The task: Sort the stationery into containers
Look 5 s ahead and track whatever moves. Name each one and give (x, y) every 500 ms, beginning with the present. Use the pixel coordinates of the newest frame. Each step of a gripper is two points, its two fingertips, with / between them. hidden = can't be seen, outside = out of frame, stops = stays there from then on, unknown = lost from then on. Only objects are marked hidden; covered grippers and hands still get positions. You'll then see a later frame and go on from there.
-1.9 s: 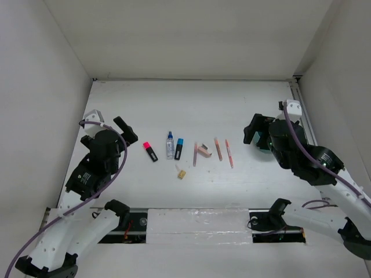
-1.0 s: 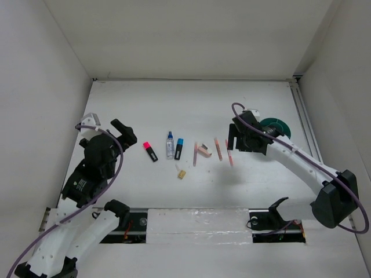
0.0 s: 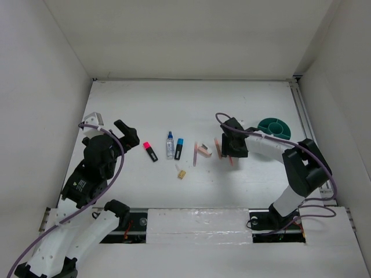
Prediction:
red and white pen: (229, 153) (230, 152) (227, 145) (226, 141) (228, 144) (228, 147) (228, 147) (228, 147) (224, 150) (198, 156) (178, 159)
clear pen cap: (177, 167) (177, 167) (177, 167) (177, 167) (177, 167) (177, 167) (177, 167) (177, 167) (177, 166) hidden (172, 109)
robot's left gripper: (113, 139)/(135, 129) (113, 139)/(134, 129) (122, 137)/(143, 128) (151, 156)/(168, 145) (168, 167)/(185, 156) (169, 170)/(181, 163) (172, 168)/(179, 165) (174, 168)/(178, 166) (176, 167)/(177, 166) (175, 106)/(176, 105) (170, 108)/(171, 108)
robot's right gripper: (226, 156)/(239, 156) (230, 156)/(231, 156) (230, 153)/(230, 153) (224, 145)/(224, 145) (228, 148)/(228, 148) (228, 150)/(228, 150) (228, 151)/(228, 151) (228, 151)/(228, 151) (225, 152)/(225, 152) (198, 160)/(198, 160) (175, 164)/(175, 164)

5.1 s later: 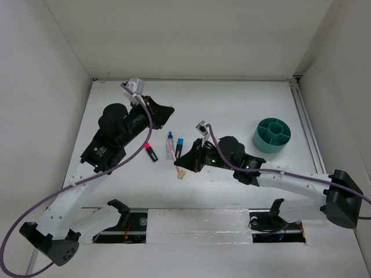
red and white pen: (174, 159) (175, 147) (177, 142) (177, 140) (178, 137) (178, 136) (177, 137) (175, 140) (175, 137) (176, 134) (175, 132)
robot's right gripper: (174, 162)/(174, 162) (176, 149)/(176, 149) (177, 146)/(177, 146) (177, 146)/(177, 146) (178, 143)/(178, 143) (178, 141)/(178, 141) (177, 143)/(177, 143) (175, 145)/(175, 145) (175, 143)/(175, 143) (175, 139)/(175, 139) (175, 136)/(175, 136)

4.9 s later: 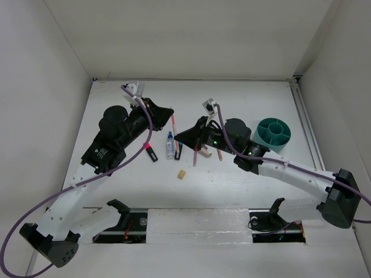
red and white pen: (175, 132) (176, 131) (177, 127) (180, 124) (182, 122) (182, 120) (181, 119) (183, 118) (181, 109) (227, 103) (274, 106)
clear pen cap: (172, 111) (173, 109) (176, 106) (178, 104) (179, 101) (180, 99) (182, 98) (182, 98) (182, 91) (232, 88) (283, 92)
robot's left gripper: (172, 109)/(172, 109) (173, 108)/(174, 108) (176, 105)/(177, 105) (179, 104)/(180, 104) (180, 99)/(181, 100) (180, 97)/(181, 98) (183, 97)/(183, 98) (183, 97)/(184, 97) (153, 105)/(172, 109) (139, 117)/(161, 112) (136, 128)/(158, 123)
robot's right gripper: (175, 136)/(175, 136) (176, 133)/(176, 133) (177, 131)/(177, 131) (180, 128)/(180, 128) (181, 125)/(181, 125) (182, 122)/(182, 122) (182, 121)/(182, 121) (184, 121)/(184, 121) (178, 111)/(178, 111) (228, 103)/(228, 103) (277, 108)/(277, 108)

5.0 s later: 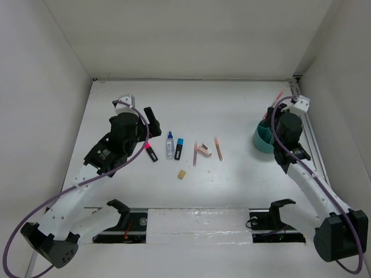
red and white pen: (273, 105) (283, 112) (285, 116) (280, 122) (279, 124) (279, 124) hidden hidden (278, 125) stops
clear pen cap: (282, 92) (293, 99) (296, 103) hidden hidden hidden hidden hidden (283, 118) stops
robot's right gripper: (271, 108)/(271, 108) (287, 115)/(287, 115) (282, 121)/(282, 121) (279, 126)/(279, 126) (278, 128)/(278, 128) (277, 127)/(279, 129) (276, 127)/(279, 129) (270, 115)/(276, 119) (221, 121)/(232, 122) (212, 135)/(221, 134) (213, 140)/(220, 139)

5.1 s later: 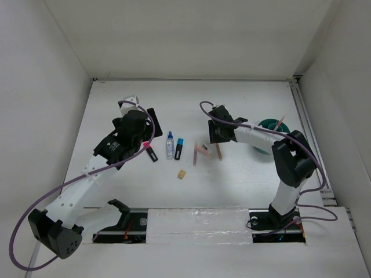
peach orange pen: (218, 149) (218, 149) (217, 149) (229, 138) (261, 113) (276, 117) (280, 118) (281, 119) (279, 121) hidden hidden
robot's right gripper: (212, 140)/(219, 140) (213, 145)/(219, 145) (215, 145)/(217, 145) (226, 136)/(228, 136) (262, 107)/(263, 107) (279, 109)/(280, 110) (287, 109)/(288, 110) (286, 112)/(288, 113) (284, 114)/(285, 115) (282, 117)/(283, 117) (280, 116)/(285, 120)

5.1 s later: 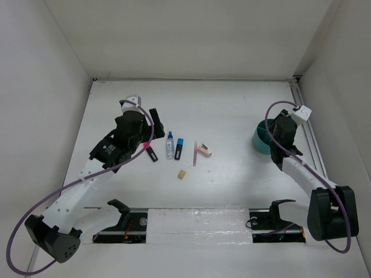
purple pen with pink cap: (195, 154) (195, 154) (195, 154) (195, 154) (195, 154) (195, 154) (195, 154) (195, 154) (194, 154) (195, 151) (213, 128)
robot's left gripper: (140, 130)/(162, 126) (139, 130)/(161, 125) (131, 135)/(153, 128) stops
robot's right gripper: (279, 116)/(285, 120) (254, 107)/(269, 113) (190, 125)/(209, 126) (182, 142)/(195, 142) (184, 143)/(196, 143) (189, 137)/(200, 137) (190, 140)/(200, 140) (190, 143)/(198, 143) (192, 143)/(195, 143) (193, 144)/(194, 144) (215, 113)/(216, 113)

